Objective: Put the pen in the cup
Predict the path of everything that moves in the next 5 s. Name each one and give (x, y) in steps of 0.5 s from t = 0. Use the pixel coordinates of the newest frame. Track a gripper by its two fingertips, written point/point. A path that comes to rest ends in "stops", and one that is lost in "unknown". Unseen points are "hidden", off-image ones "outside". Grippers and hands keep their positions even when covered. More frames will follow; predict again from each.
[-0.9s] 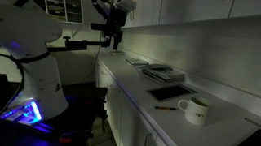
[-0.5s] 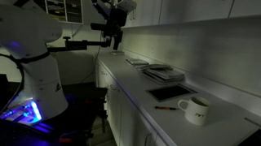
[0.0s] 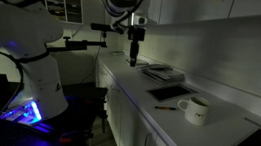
orange and black pen: (166, 108) (166, 108) (166, 108) (166, 108) (166, 108) (163, 101) (165, 91) (167, 80) (178, 85) (188, 90) (197, 101)
gripper: (133, 67)/(135, 64) (147, 93)/(145, 86) (158, 103)/(154, 95) (158, 110)/(156, 103) (157, 108)/(156, 106) (155, 102)/(155, 100) (151, 82)/(152, 80) (160, 77)/(161, 75) (171, 76)/(173, 75) (179, 83)/(182, 82) (186, 87)/(189, 86)

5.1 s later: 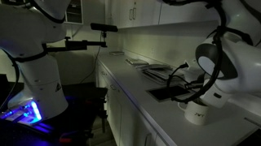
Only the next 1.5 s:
gripper: (186, 87)/(192, 86) (185, 86)/(197, 82) (183, 87)/(196, 82) (185, 93)/(200, 90)

